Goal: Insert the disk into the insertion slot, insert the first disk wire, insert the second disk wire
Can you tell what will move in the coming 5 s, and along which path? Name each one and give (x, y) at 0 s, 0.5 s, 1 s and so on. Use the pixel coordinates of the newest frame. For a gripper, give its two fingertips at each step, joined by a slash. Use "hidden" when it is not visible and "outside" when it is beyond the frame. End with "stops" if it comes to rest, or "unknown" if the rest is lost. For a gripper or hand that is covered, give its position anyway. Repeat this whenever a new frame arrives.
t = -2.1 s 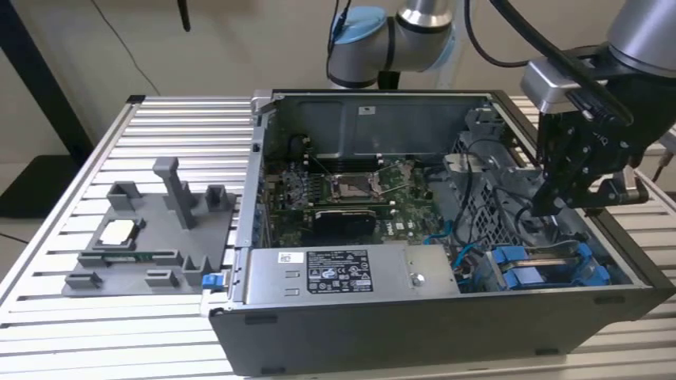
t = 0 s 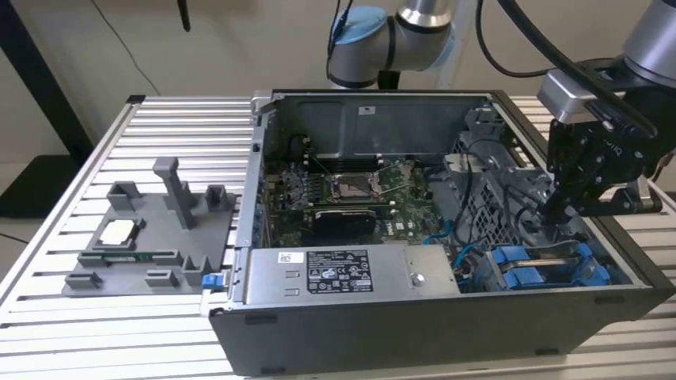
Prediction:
black disk wire: (519, 198) (519, 198) (519, 198) (522, 198) (525, 197) (530, 199) (535, 200) (538, 200) stops
gripper: (552, 213)/(556, 219) (552, 213)/(556, 219) (552, 214)/(557, 220) (554, 217)/(559, 223) (558, 222)/(563, 229) (564, 229)/(569, 236) (563, 234)/(568, 241) stops

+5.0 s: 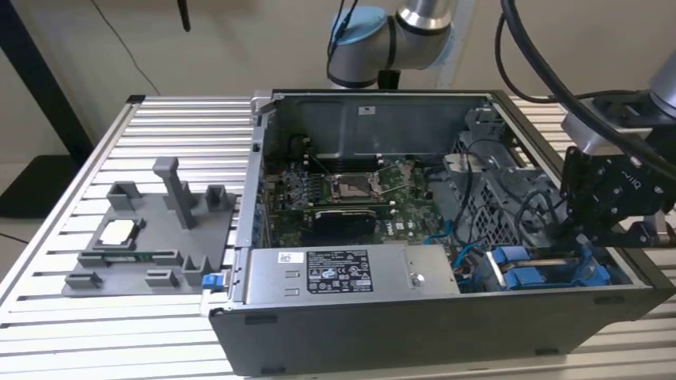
gripper: (562, 239)/(567, 246) (560, 242)/(565, 249) (560, 237)/(568, 249) (569, 225)/(578, 237) (577, 214)/(587, 227) (583, 207)/(593, 219) (587, 203)/(596, 215) stops

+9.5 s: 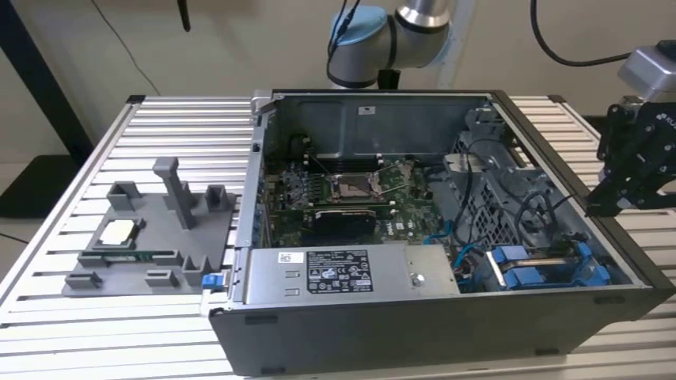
black disk wire: (548, 209) (546, 208) (545, 206) (544, 205) (544, 204) (543, 203) (541, 201) (537, 198) (533, 195) (529, 194) (526, 193)
gripper: (595, 201)/(604, 213) (592, 198)/(600, 210) (591, 197)/(594, 203) (590, 196)/(593, 201) (590, 196)/(593, 201) (591, 195)/(594, 199) (590, 191)/(593, 195) (581, 188)/(584, 193) (573, 187)/(576, 192) (566, 188)/(569, 192) (564, 188)/(566, 192)

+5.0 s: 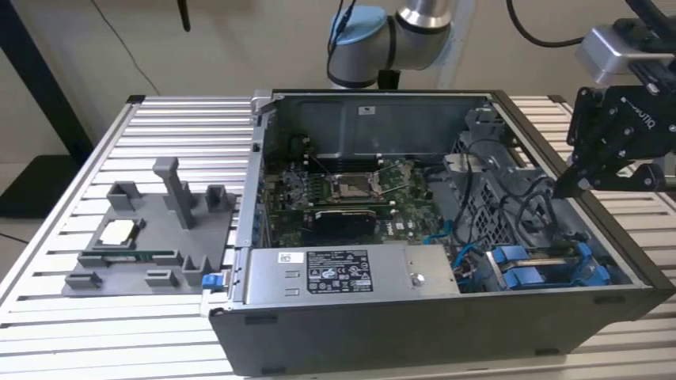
black disk wire: (526, 193) (524, 193) (522, 192) (520, 193) (518, 194) (520, 199) (522, 203) (521, 206) (520, 209) stops
gripper: (564, 188)/(566, 192) (561, 188)/(564, 192) (556, 188)/(558, 192) (549, 189)/(552, 193) (549, 194)/(551, 198) (554, 204)/(556, 209) (557, 212)/(559, 217) (556, 216)/(558, 221) (552, 220)/(555, 225) (551, 225)/(554, 230) (550, 229)/(553, 234)

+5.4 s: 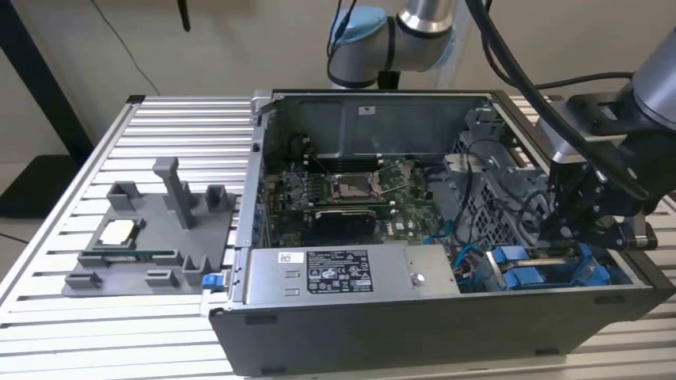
gripper: (550, 230)/(553, 235) (550, 231)/(553, 236) (550, 232)/(552, 237) (550, 234)/(553, 238) (551, 235)/(553, 240) (551, 237)/(553, 242) (551, 238)/(553, 243) (550, 240)/(553, 244) stops

